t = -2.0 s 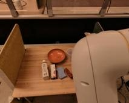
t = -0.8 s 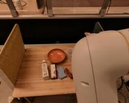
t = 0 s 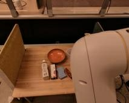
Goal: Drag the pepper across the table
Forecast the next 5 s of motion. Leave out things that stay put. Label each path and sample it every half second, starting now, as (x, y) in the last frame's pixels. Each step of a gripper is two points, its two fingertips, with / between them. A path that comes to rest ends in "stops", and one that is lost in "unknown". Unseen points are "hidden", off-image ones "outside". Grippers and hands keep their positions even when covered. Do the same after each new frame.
robot's right gripper: (76, 46)/(83, 36) (77, 51)/(83, 42) (76, 53)/(82, 43) (74, 58)/(77, 47) (73, 58)/(77, 47) (72, 61)/(75, 49) (70, 62)/(72, 49) (68, 64)/(69, 51) (61, 70)/(62, 57) (61, 71)/(62, 58) (65, 75)/(68, 63)

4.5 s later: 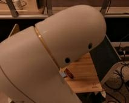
dark red chili pepper: (69, 73) (69, 73) (69, 73) (69, 73) (69, 73) (69, 73) (70, 73) (72, 71) (74, 71) (77, 70) (77, 70)
robot's right gripper: (61, 71)/(62, 58) (65, 75)/(68, 63) (65, 77)/(69, 65) (67, 77)/(70, 65) (69, 78)/(73, 67) (67, 79)/(71, 70) (69, 76)/(71, 73) (72, 73)/(73, 73) (75, 73)/(75, 73) (77, 73)/(78, 72) (77, 73)/(78, 72)

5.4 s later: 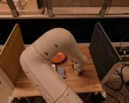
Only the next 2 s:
robot's right gripper: (77, 73)/(78, 72) (78, 73)/(78, 72) (78, 73)/(78, 72) (77, 72)/(78, 72) (77, 66)/(78, 65)

